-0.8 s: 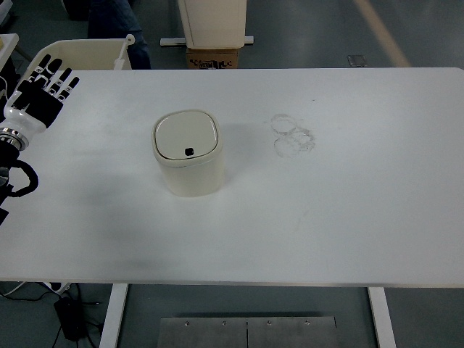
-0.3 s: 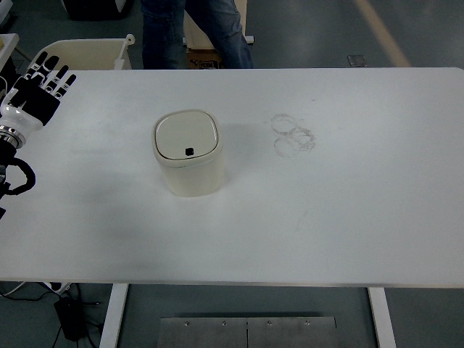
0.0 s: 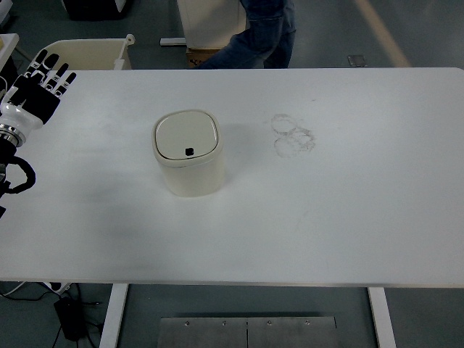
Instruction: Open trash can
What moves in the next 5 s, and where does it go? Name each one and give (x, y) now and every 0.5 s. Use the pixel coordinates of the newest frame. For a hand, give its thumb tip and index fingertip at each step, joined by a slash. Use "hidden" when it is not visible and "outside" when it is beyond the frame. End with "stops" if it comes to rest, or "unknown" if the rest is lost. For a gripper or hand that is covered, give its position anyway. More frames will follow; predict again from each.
left robot hand: (57, 56)/(45, 51) (56, 55)/(45, 50) (56, 54)/(45, 49) (58, 52)/(47, 47) (57, 47)/(45, 41) (48, 24)/(35, 21) (38, 0)/(23, 0) outside (119, 49)/(145, 0) (130, 116)/(164, 42) (138, 168)/(181, 107)

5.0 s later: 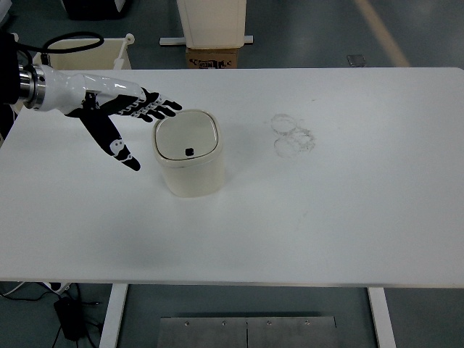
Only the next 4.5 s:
cream trash can lid: (186, 135) (186, 135) (186, 135) (186, 135) (185, 129) (181, 113) (177, 98) stops
left robot hand: (138, 169)/(181, 108) (156, 186)/(201, 130) (165, 195)/(211, 142) (163, 197)/(209, 145) (161, 170)/(203, 122) (161, 106)/(193, 66) (160, 41)/(183, 9) (130, 27)/(141, 4) (93, 24)/(92, 10) (58, 21)/(46, 15)

